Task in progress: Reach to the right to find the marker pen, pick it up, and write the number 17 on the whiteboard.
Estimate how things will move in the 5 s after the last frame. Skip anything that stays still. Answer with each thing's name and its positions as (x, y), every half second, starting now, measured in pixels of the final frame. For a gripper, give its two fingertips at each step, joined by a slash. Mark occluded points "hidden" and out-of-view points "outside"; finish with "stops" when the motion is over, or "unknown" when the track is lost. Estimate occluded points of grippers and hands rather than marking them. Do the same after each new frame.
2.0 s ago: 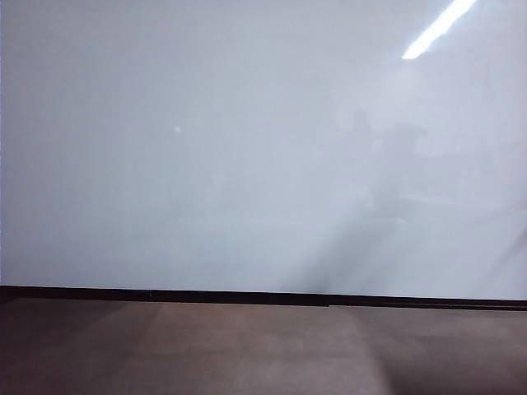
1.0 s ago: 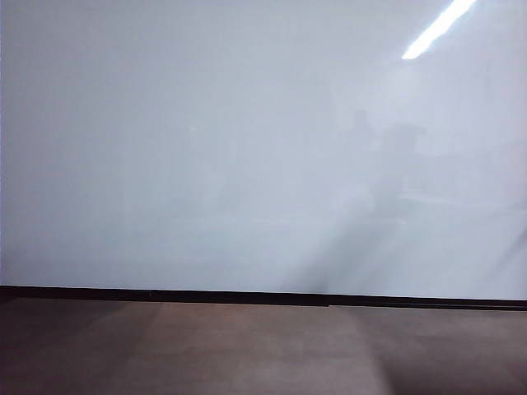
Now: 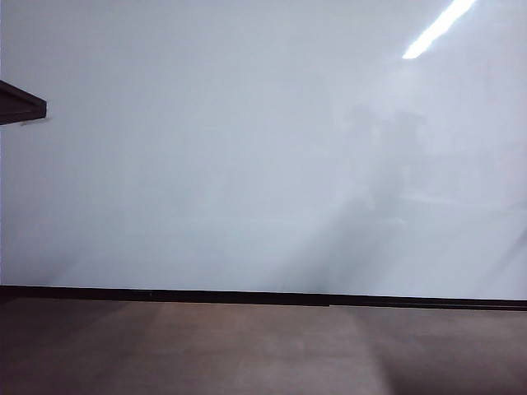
left gripper: (45, 105)/(45, 114) (45, 105)/(45, 114) (45, 105)/(45, 114) (45, 105)/(45, 114) (45, 105)/(45, 114) (45, 105)/(45, 114) (45, 105)/(45, 114) (45, 105)/(45, 114) (45, 105)/(45, 114) (45, 105)/(45, 114) (43, 124)/(43, 132)

